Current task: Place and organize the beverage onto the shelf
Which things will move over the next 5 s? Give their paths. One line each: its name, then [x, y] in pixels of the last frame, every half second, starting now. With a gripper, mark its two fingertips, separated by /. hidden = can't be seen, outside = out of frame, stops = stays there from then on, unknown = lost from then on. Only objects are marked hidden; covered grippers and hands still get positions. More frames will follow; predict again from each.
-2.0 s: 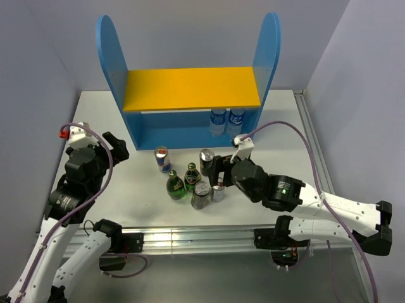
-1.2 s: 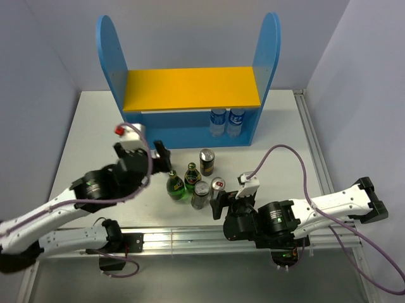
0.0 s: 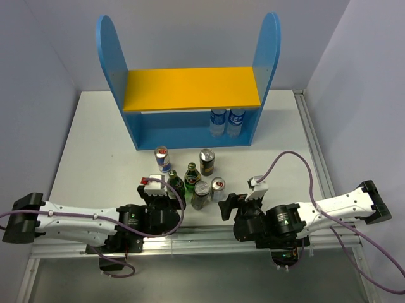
green glass bottle: [175, 186] [175, 186] [177, 183] [176, 177] [172, 176] [165, 176] [152, 164] [138, 144] [142, 137] [147, 134] [149, 127]
blue and silver Red Bull can: [163, 159] [163, 159] [163, 159] [163, 159] [163, 159] [163, 159] [163, 159] [163, 159] [166, 157] [180, 155] [181, 155]
robot's left gripper: [160, 188]/[183, 188] [166, 184]/[187, 185] [168, 185]/[188, 186] [169, 180]/[184, 179] [166, 181]/[181, 180] [159, 186]/[176, 185] [145, 170]/[163, 168] [130, 154]/[147, 149] [137, 149]/[153, 145] [142, 146]/[157, 143] [144, 136]/[158, 132]

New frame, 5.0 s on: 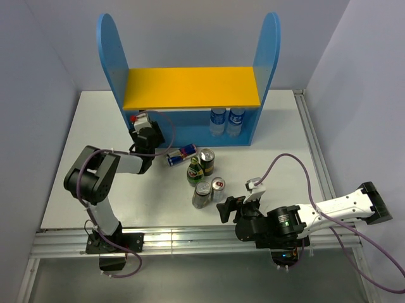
blue and silver Red Bull can: [181, 155] [181, 155] [181, 155] [181, 155] [181, 155] [181, 155] [180, 158] [175, 158] [162, 140] [150, 108] [141, 83]
robot's left gripper: [144, 136]/[158, 132] [143, 133]/[159, 127] [143, 129]/[161, 122] [153, 130]/[173, 127] [172, 134]/[190, 139] [175, 149]/[191, 157] [179, 153]/[190, 159] [172, 158]/[183, 162] [157, 136]/[171, 137] [141, 108]/[157, 107] [134, 81]/[150, 78]

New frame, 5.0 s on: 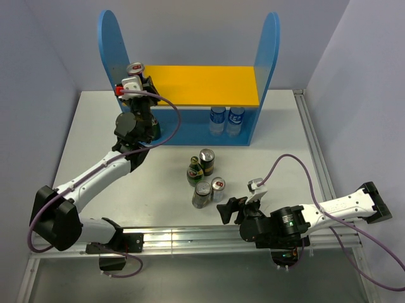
blue and silver Red Bull can: [140, 81] [140, 82] [144, 76] stops
robot's left gripper: [133, 80]/[149, 77] [133, 81]/[147, 78] [138, 73]/[152, 70] [135, 74]/[159, 70] [129, 74]/[154, 70] [122, 78]/[148, 74] [152, 137]/[174, 141] [163, 175]/[182, 180] [177, 178]/[194, 185] [188, 172]/[205, 180] [190, 169]/[204, 175]

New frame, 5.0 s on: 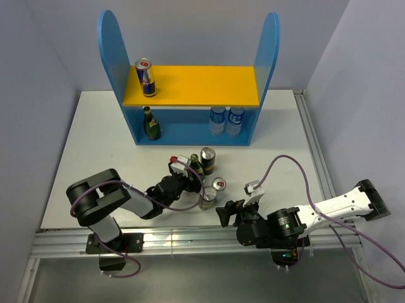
green glass bottle: [196, 169] [183, 165] [170, 134] [175, 127] [179, 132] [183, 164] [176, 181] [179, 190] stops
robot's left gripper: [190, 169]/[204, 175] [174, 167]/[190, 172] [161, 144]/[177, 145] [168, 132]/[183, 132] [169, 133]/[184, 133] [170, 166]/[185, 167] [163, 189]/[179, 189] [167, 188]/[189, 192] [167, 183]/[187, 188] [170, 182]/[186, 186] [170, 182]/[186, 186]

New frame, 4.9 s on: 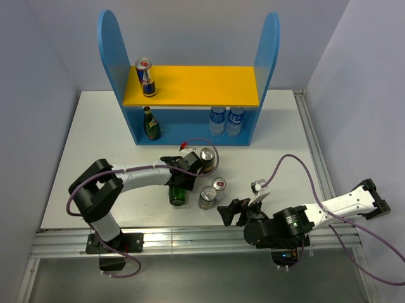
green glass bottle: [178, 189] [171, 179] [168, 169] [177, 165] [174, 134] [176, 126] stops
robot's left gripper: [171, 182]/[186, 186] [161, 169]/[178, 171] [158, 165]/[174, 166] [165, 157]/[181, 158] [163, 130]/[178, 130] [167, 123]/[182, 122] [168, 120]/[182, 119] [166, 120]/[186, 119] [164, 124]/[185, 124] [164, 131]/[187, 132] [181, 189]/[201, 202]

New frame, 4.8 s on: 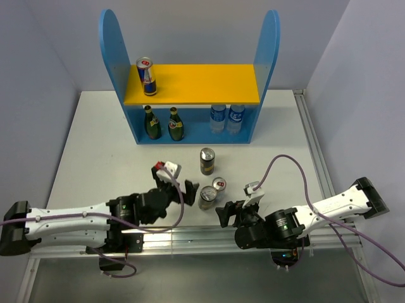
black drink can: [207, 198] [207, 198] [207, 198] [205, 196] hidden hidden [220, 75] [225, 78] stops
robot's left gripper: [177, 174]/[198, 183] [188, 201]/[207, 216] [197, 194]/[217, 206] [202, 186]/[215, 192] [194, 176]/[209, 182] [195, 81]/[213, 82] [214, 70]/[229, 74] [217, 73]/[232, 77] [215, 68]/[238, 74] [217, 70]/[242, 78] [202, 84]/[228, 92]

